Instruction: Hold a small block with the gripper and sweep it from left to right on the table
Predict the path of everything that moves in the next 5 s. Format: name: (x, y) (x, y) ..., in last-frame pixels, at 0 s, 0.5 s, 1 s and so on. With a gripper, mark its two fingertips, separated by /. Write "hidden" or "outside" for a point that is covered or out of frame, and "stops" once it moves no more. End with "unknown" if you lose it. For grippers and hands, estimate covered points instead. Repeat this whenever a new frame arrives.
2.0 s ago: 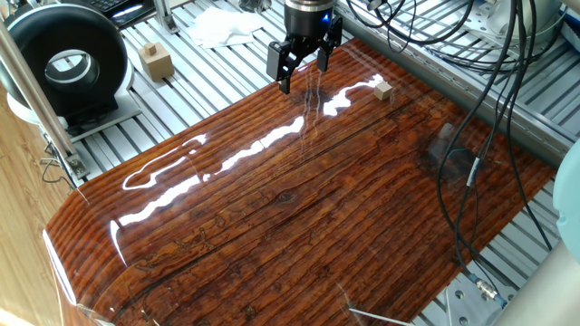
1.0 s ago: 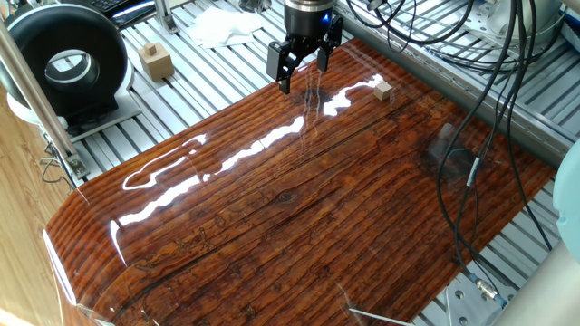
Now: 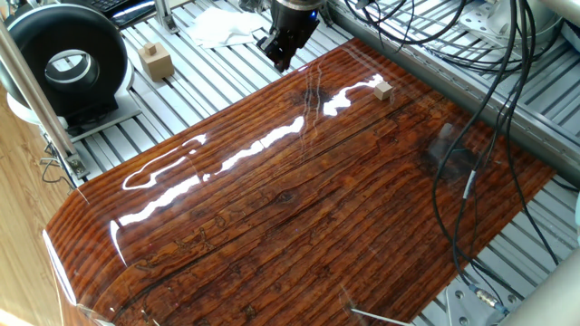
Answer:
gripper: (281, 69)/(282, 68) (278, 67)/(278, 67) (280, 71)/(280, 71) (282, 80)/(282, 80) (299, 90)/(299, 90) (300, 97)/(301, 97) (310, 102)/(310, 102) (316, 106)/(316, 105) (313, 109)/(313, 109) (308, 113)/(308, 113) (310, 115)/(311, 115)

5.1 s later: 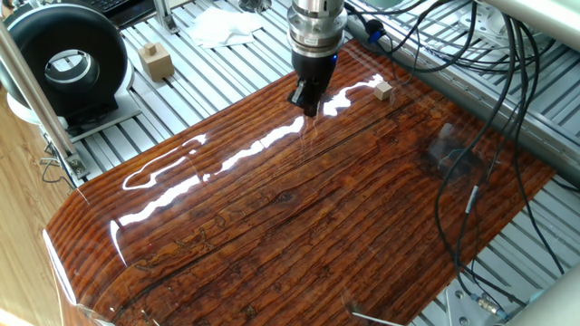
gripper: (311, 115)/(311, 114) (308, 111)/(308, 111) (315, 111)/(315, 111) (313, 117)/(319, 111) (339, 104)/(345, 97) (357, 91)/(364, 76) (360, 88)/(367, 76) (355, 87)/(367, 76) (364, 84)/(377, 75) (370, 83)/(382, 74) (367, 86)/(381, 77)

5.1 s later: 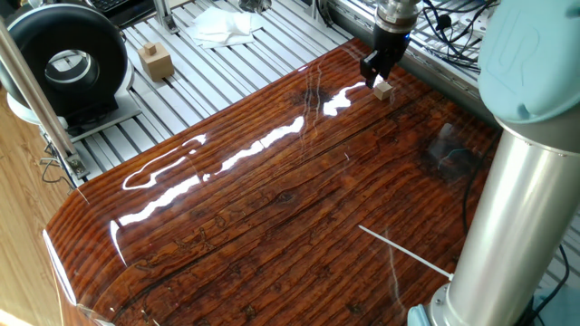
gripper: (367, 86)/(381, 77) (369, 88)/(385, 79) (370, 90)/(385, 81) (371, 91)/(386, 83) (371, 92)/(384, 85) (373, 94)/(386, 87) (376, 94)/(385, 89) (381, 92)/(381, 92) stops

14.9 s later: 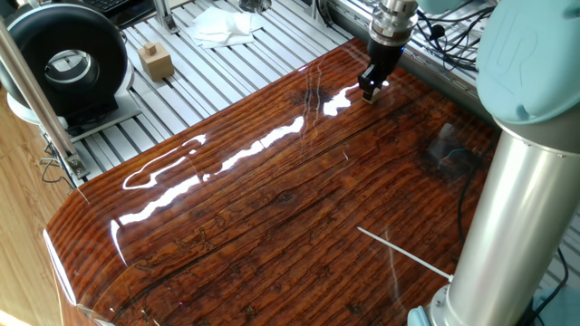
small wooden block: (371, 94) (369, 95) (368, 96) (368, 96) (366, 97) (365, 97) (364, 98) (363, 98) (362, 99) (360, 100) (357, 101)
gripper: (369, 95)/(369, 95) (367, 97)/(367, 96) (365, 98)/(366, 97) (364, 98)/(364, 98) (363, 99)/(363, 98) (361, 99)/(362, 99) (360, 101)/(360, 100) (359, 101)/(359, 101) (358, 102)/(358, 102) stops

